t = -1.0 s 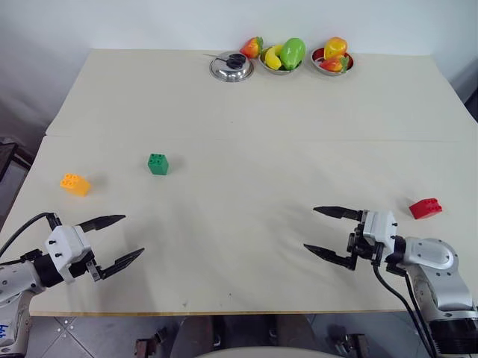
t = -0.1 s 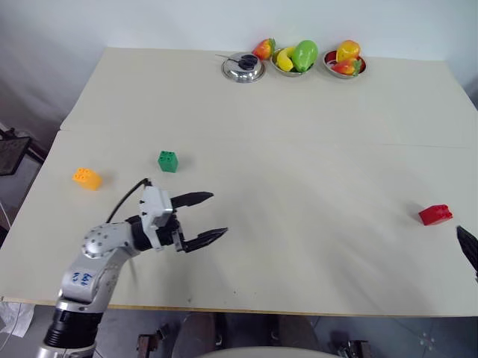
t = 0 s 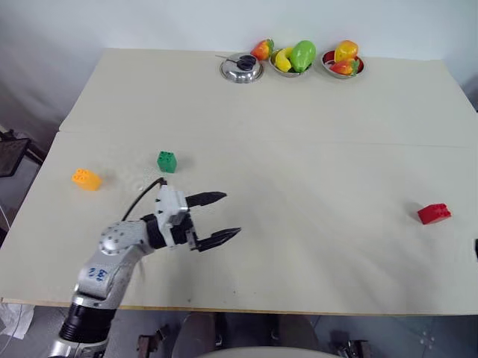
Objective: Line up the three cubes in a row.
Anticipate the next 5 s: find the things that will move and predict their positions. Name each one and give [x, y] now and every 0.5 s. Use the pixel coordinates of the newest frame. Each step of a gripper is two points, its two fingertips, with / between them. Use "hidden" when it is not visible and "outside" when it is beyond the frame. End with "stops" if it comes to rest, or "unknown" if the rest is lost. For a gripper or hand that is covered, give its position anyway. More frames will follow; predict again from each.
red cube: [434, 213] [429, 209] [431, 210] [402, 199] [330, 193] [320, 194] [319, 195] [323, 196] [321, 195] [327, 198] [326, 197]
green cube: [167, 162] [164, 164] [166, 163] [163, 164] [164, 163] [161, 164] [161, 163] [167, 161] [163, 162] [177, 162] [280, 199]
left gripper: [227, 194]/[241, 228] [238, 201]/[252, 236] [236, 201]/[249, 237] [228, 200]/[243, 235] [214, 203]/[228, 236] [203, 202]/[218, 235] [145, 206]/[169, 228] [75, 214]/[112, 222] [144, 163]/[175, 167] [167, 161]/[186, 166] [278, 193]/[282, 210]
right gripper: [477, 216]/[476, 239] [470, 208]/[458, 222] [434, 206]/[416, 208] [402, 191]/[389, 200] [320, 185]/[323, 203] [305, 180]/[311, 210] [315, 171]/[312, 205] [329, 177]/[314, 210] [347, 186]/[327, 218] [367, 198]/[344, 228] [416, 211]/[387, 240]

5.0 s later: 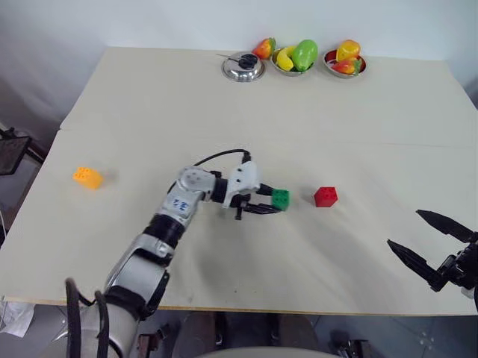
orange cube: [88, 177] [90, 176] [90, 176] [81, 181] [84, 178] [90, 175] [77, 181] [106, 182] [216, 189] [234, 195] [242, 191]
left gripper: [278, 193]/[282, 210] [285, 195]/[288, 210] [281, 187]/[285, 204] [242, 175]/[240, 203] [108, 188]/[140, 207] [33, 241]/[71, 236] [66, 184]/[97, 189] [102, 182]/[120, 188] [214, 183]/[220, 201] [232, 189]/[235, 207] [239, 185]/[243, 201]
right gripper: [416, 211]/[387, 240] [417, 220]/[386, 248] [415, 228]/[385, 258] [382, 212]/[359, 243] [325, 190]/[309, 227] [309, 189]/[300, 229] [316, 191]/[302, 229] [323, 192]/[307, 230] [351, 199]/[332, 236] [379, 219]/[355, 254] [377, 219]/[351, 253]

